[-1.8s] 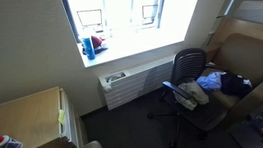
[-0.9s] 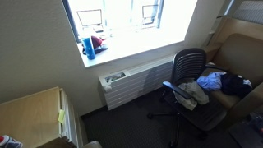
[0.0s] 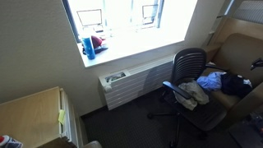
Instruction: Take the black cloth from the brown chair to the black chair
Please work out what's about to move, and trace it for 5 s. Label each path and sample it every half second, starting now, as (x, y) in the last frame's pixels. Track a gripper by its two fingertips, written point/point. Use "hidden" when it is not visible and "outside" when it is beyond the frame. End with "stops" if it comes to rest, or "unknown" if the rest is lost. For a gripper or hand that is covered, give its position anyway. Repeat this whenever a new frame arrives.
gripper: outside/(252, 70) (259, 75)/(246, 70) (249, 78)/(239, 72) (247, 78)/(237, 72) (253, 73)/(242, 68) (250, 74)/(240, 69) (248, 83)/(238, 79) (239, 83)/(229, 78) (238, 84)/(228, 79) (236, 88)/(230, 84) (232, 82)/(231, 82)

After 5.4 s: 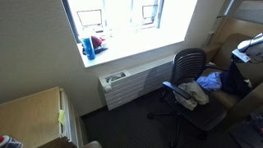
dark navy cloth: (234, 82) (224, 61) (217, 67) (217, 72) (225, 54) (210, 45) (215, 42) (200, 32) (176, 43) (194, 60) (193, 88)
light blue cloth: (211, 81) (211, 81) (210, 83) (210, 83) (210, 82) (208, 84) (175, 106) stops
gripper: (232, 63)/(232, 63) (234, 37)/(234, 37) (233, 49)/(233, 49) (233, 57)/(233, 57) (233, 28)/(233, 28) (231, 16)/(231, 16) (230, 12)/(230, 11) outside outside (223, 2)/(224, 1) (218, 67)/(218, 67)

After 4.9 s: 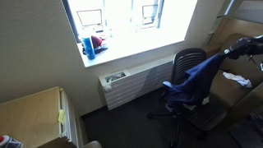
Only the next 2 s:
dark navy cloth: (194, 86) (190, 97) (186, 88) (183, 90) (178, 100)
gripper: (219, 52)/(219, 52) (209, 71)/(210, 70) (201, 57)/(202, 56) (195, 53)/(196, 52) (192, 54)/(194, 52)

